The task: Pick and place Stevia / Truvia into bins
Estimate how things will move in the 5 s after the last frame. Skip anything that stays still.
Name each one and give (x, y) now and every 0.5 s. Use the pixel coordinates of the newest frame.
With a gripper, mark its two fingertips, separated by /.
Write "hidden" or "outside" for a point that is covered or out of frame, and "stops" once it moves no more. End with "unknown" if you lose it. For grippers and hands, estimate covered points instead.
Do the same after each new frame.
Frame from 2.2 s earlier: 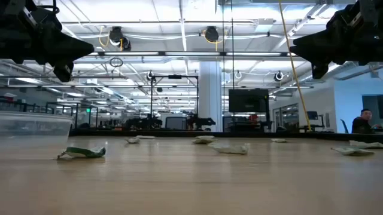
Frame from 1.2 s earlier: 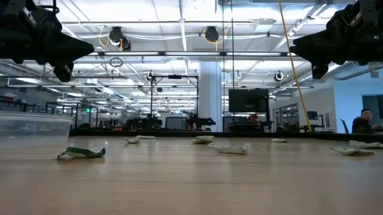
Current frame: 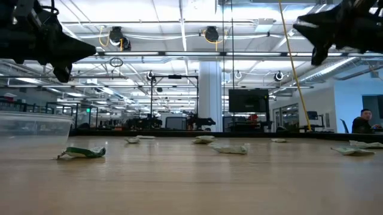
white sweetener packet: (279, 140) (279, 140) (279, 140) (279, 140) (279, 140) (279, 140) (280, 140) (278, 140) (275, 140) (272, 140) (271, 140)
robot's left gripper: (96, 50)/(95, 48) (93, 13)/(93, 10) outside outside outside (127, 7)/(131, 2) (126, 9)/(131, 3) (126, 9)/(131, 3) (133, 9)/(137, 2) (155, 43)/(160, 36) (158, 38)/(162, 32)
robot's right gripper: (295, 24)/(292, 31) (284, 3)/(282, 11) (245, 44)/(249, 48) (277, 102)/(282, 103) (277, 120)/(284, 123) (279, 131)/(286, 133) (282, 137)/(287, 139) (284, 143)/(288, 143) (259, 115)/(259, 115) (268, 121)/(269, 121) (277, 135)/(281, 135)

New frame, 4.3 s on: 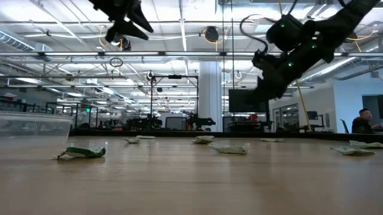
white sweetener packet: (272, 140) (272, 140) (269, 140) (267, 140) (267, 140) (267, 140) (251, 127) (244, 127) (249, 140) stops
robot's left gripper: (149, 39)/(154, 32) (158, 38)/(162, 32) (158, 38)/(162, 32) (158, 39)/(162, 32) (158, 37)/(162, 30) (158, 37)/(162, 30) (158, 37)/(162, 31) (177, 64)/(179, 60) (210, 97)/(212, 89) (212, 123)/(218, 115) (213, 121)/(218, 113)
robot's right gripper: (249, 106)/(249, 106) (281, 136)/(284, 135) (286, 142)/(289, 142) (279, 138)/(283, 138) (275, 135)/(281, 137) (275, 143)/(279, 144) (262, 131)/(262, 131) (226, 98)/(226, 98) (229, 102)/(229, 102) (252, 124)/(253, 124) (257, 140)/(260, 140)

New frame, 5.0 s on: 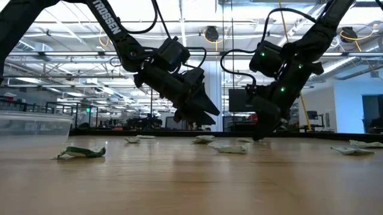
white sweetener packet: (248, 140) (240, 139) (216, 117) (212, 117) (209, 116) (135, 82) (53, 69) (35, 113) (31, 134) (31, 141) (31, 141)
robot's left gripper: (213, 121)/(218, 113) (215, 118)/(220, 111) (219, 113)/(222, 104) (217, 117)/(218, 112) (217, 115)/(218, 114) (156, 93)/(156, 93) (41, 56)/(41, 55) (34, 129)/(34, 129) (36, 129)/(37, 125) (99, 81)/(101, 74) (127, 69)/(130, 61)
robot's right gripper: (257, 140)/(260, 140) (245, 133)/(245, 133) (222, 111)/(222, 111) (219, 108)/(219, 108) (220, 109)/(220, 109) (212, 91)/(214, 94) (216, 95)/(218, 98) (216, 96)/(218, 98) (234, 103)/(234, 104) (328, 102)/(322, 105) (348, 124)/(341, 125)

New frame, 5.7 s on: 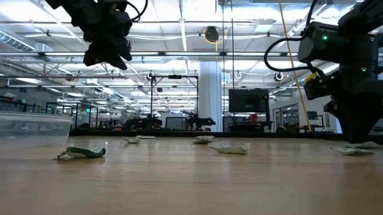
white and green sweetener packet: (363, 145) (281, 92) (216, 55) (188, 48) (183, 51) (183, 51) (183, 51) (165, 56) (59, 60) (36, 99) (42, 133)
robot's left gripper: (126, 69)/(131, 60) (138, 62)/(142, 53) (166, 36)/(170, 28) (177, 52)/(182, 45) (179, 54)/(183, 48) (185, 52)/(189, 46) (187, 49)/(188, 48) (177, 54)/(177, 54) (57, 70)/(57, 70) (28, 109)/(28, 108) (34, 132)/(31, 132)
robot's right gripper: (361, 144)/(357, 144) (280, 101)/(280, 101) (215, 43)/(215, 43) (183, 48)/(183, 48) (181, 46)/(181, 46) (181, 45)/(181, 45) (181, 45)/(181, 46) (181, 34)/(184, 42) (185, 33)/(188, 40) (186, 37)/(189, 43) (186, 38)/(189, 45)

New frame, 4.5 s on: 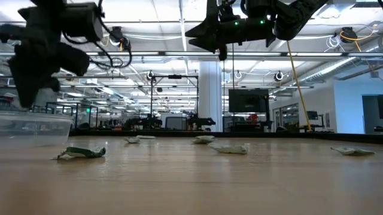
white and green sweetener packet: (36, 99) (42, 133) (46, 137) (48, 140) stops
white sweetener packet: (145, 137) (145, 137) (145, 137) (145, 137) (145, 137) (145, 137) (145, 137) (145, 137) (144, 136) (137, 138) (136, 138)
robot's left gripper: (28, 109)/(28, 108) (34, 132)/(31, 132) (37, 100)/(35, 98) (107, 72)/(109, 70) (140, 102)/(143, 100) (137, 128)/(141, 127) (139, 129)/(144, 127) (136, 141)/(141, 139) (141, 139)/(142, 139) (137, 122)/(137, 122) (136, 136)/(140, 135)
robot's right gripper: (186, 37)/(189, 43) (186, 38)/(189, 45) (186, 39)/(189, 46) (185, 38)/(188, 46) (185, 37)/(188, 45) (185, 40)/(188, 48) (185, 42)/(189, 49) (185, 42)/(188, 49) (185, 42)/(188, 50) (185, 47)/(189, 54) (185, 47)/(189, 54)

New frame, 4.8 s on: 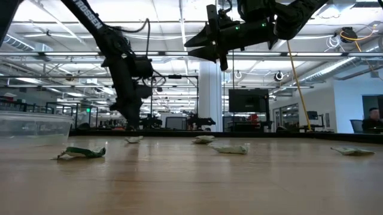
white sweetener packet: (135, 138) (136, 137) (122, 122) (95, 91) (32, 95) (25, 121) (23, 138) (20, 141) stops
robot's left gripper: (137, 127)/(138, 127) (134, 138)/(140, 138) (138, 139)/(138, 139) (93, 93)/(93, 93) (30, 98)/(30, 98) (22, 117)/(22, 117) (19, 117)/(26, 116) (96, 79)/(103, 76) (125, 68)/(131, 64) (128, 66)/(135, 61) (129, 66)/(135, 62)
robot's right gripper: (185, 47)/(189, 54) (186, 49)/(189, 56) (186, 51)/(190, 59) (186, 52)/(190, 59) (187, 53)/(190, 60) (189, 57)/(193, 63) (192, 66)/(195, 71) (194, 61)/(197, 64) (203, 100)/(209, 104) (200, 120)/(207, 121) (199, 115)/(206, 118)

